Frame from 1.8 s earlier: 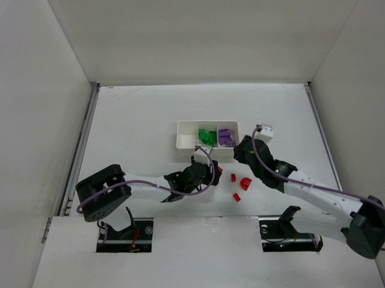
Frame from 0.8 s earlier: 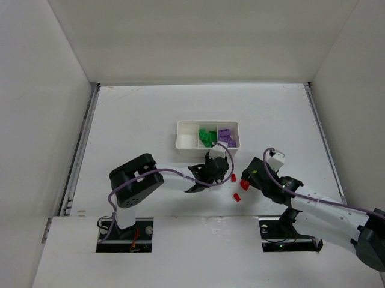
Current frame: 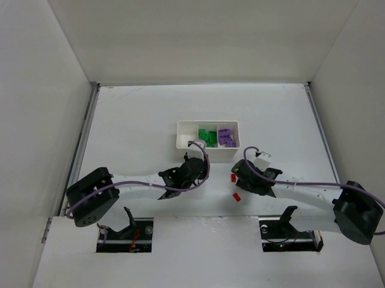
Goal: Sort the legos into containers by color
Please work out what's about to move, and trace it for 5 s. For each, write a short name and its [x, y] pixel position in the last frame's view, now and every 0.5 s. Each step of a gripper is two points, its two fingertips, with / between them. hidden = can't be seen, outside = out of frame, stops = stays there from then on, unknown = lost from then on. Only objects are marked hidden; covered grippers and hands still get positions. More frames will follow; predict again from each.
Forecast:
red curved lego piece: hidden [243, 182] [243, 182] [243, 182] [244, 181] hidden hidden [186, 138] stops
robot's left gripper: [202, 163]/[209, 165] [186, 139]/[193, 138] [182, 130]/[189, 129] [183, 131]/[196, 130] [182, 138]/[194, 137] [177, 142]/[190, 142] [162, 142]/[174, 139] [166, 141]/[176, 139] [198, 152]/[206, 153] [208, 156]/[217, 158] [207, 155]/[216, 157]
robot's right gripper: [240, 182]/[247, 185] [240, 178]/[246, 180] [241, 176]/[253, 180] [238, 177]/[253, 183] [236, 176]/[245, 179] [234, 172]/[242, 175] [191, 128]/[199, 130] [184, 125]/[197, 128] [229, 175]/[235, 176] [232, 196]/[243, 195] [234, 196]/[237, 196]

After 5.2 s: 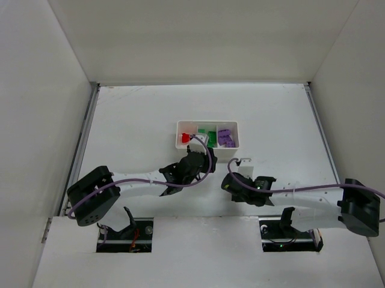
robot's left gripper: [206, 155]/[217, 158] [223, 166]/[233, 169] [223, 174]/[235, 176] [226, 177]/[233, 178] [217, 169]/[221, 170] [185, 132]/[190, 132] [170, 138]/[183, 136] [139, 155]/[159, 145] [140, 154]/[159, 144] [141, 158]/[159, 147] [145, 161]/[165, 151]
robot's right gripper: [233, 194]/[236, 194] [253, 165]/[256, 166] [260, 160]/[262, 162] [256, 161]/[258, 162] [254, 163]/[256, 164] [240, 159]/[242, 160] [218, 146]/[220, 147] [187, 131]/[190, 132] [196, 128]/[202, 129] [260, 145]/[265, 148] [265, 147]/[275, 155]

